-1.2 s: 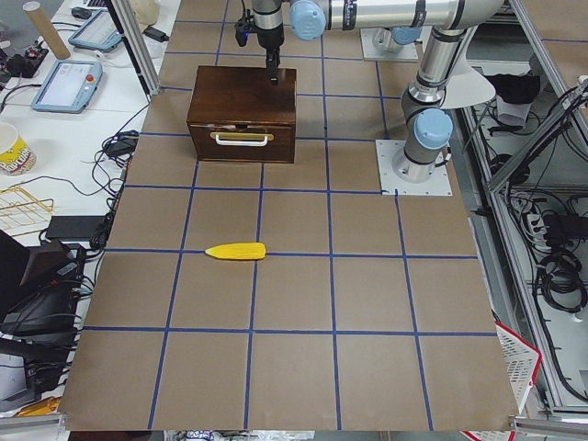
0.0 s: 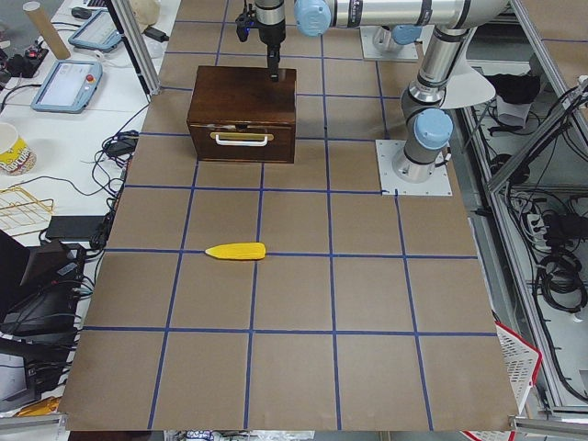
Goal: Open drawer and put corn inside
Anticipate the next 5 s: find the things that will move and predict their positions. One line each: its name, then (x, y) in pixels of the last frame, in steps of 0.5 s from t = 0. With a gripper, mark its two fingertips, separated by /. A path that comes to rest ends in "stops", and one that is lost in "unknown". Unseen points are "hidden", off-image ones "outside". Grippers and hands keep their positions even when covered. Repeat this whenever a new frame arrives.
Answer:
robot's left gripper: (275, 82)/(277, 62) (274, 80)/(276, 61) (273, 80)/(274, 60) (264, 80)/(264, 59) (253, 96)/(251, 73) (244, 127)/(244, 102) (237, 153)/(242, 127) (239, 161)/(243, 135) stops

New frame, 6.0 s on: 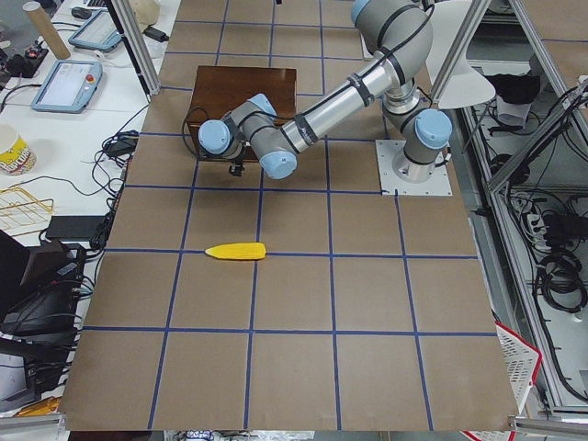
wooden drawer with white handle: (242, 136) (242, 136) (242, 136) (241, 139) (241, 143) (241, 145) (241, 147) (240, 150) stops
robot's left gripper: (243, 167)/(246, 142) (243, 168)/(246, 143) (242, 169)/(246, 144) (241, 174)/(245, 148) (241, 179)/(246, 154) (239, 184)/(245, 158) (237, 186)/(243, 160) (239, 191)/(244, 166) (238, 195)/(244, 170) stops

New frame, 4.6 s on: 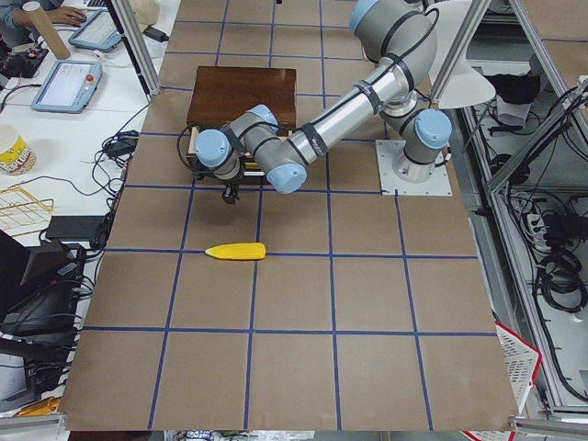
yellow corn cob: (237, 251) (237, 251) (237, 251) (237, 251) (237, 251) (237, 251) (237, 251) (237, 251) (237, 251) (236, 250) (231, 236)
robot's left gripper: (237, 197)/(244, 171) (236, 198)/(243, 173) (236, 201)/(243, 176) (231, 202)/(238, 176) (229, 218)/(231, 191) (230, 244)/(229, 218) (234, 253)/(233, 229) (236, 260)/(236, 236) (233, 263)/(234, 241) (232, 256)/(233, 247) (227, 246)/(227, 239)

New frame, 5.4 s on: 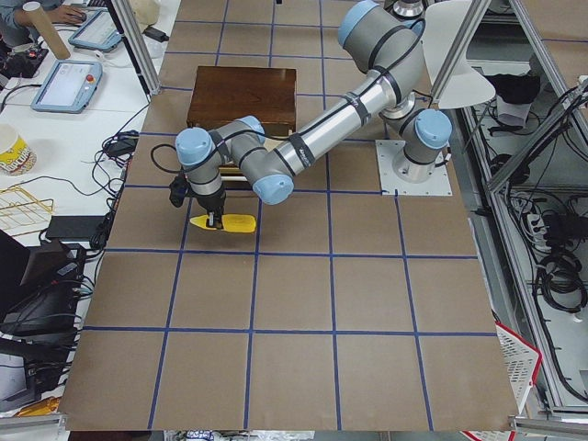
yellow corn cob: (225, 222) (225, 190) (224, 158) (225, 141) (228, 141) (230, 142) (231, 144) (231, 146) (231, 149) (231, 153) (231, 156)
robot's left gripper: (220, 226)/(221, 219) (219, 191)/(220, 183) (219, 157)/(220, 150) (221, 141)/(222, 134) (228, 143)/(228, 136) (227, 148)/(226, 142) (228, 150)/(228, 143) (228, 151)/(229, 144) (226, 156)/(228, 139) (224, 150)/(226, 127) (222, 127)/(227, 105)

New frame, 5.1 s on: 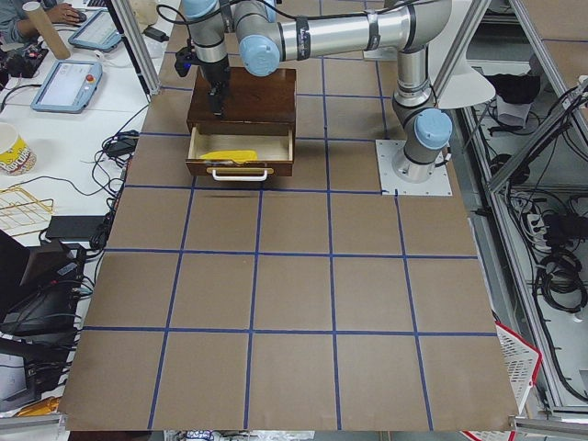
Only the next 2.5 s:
robot's left gripper: (221, 119)/(227, 98) (231, 93)/(236, 74) (246, 79)/(249, 61) (265, 79)/(267, 61) stops

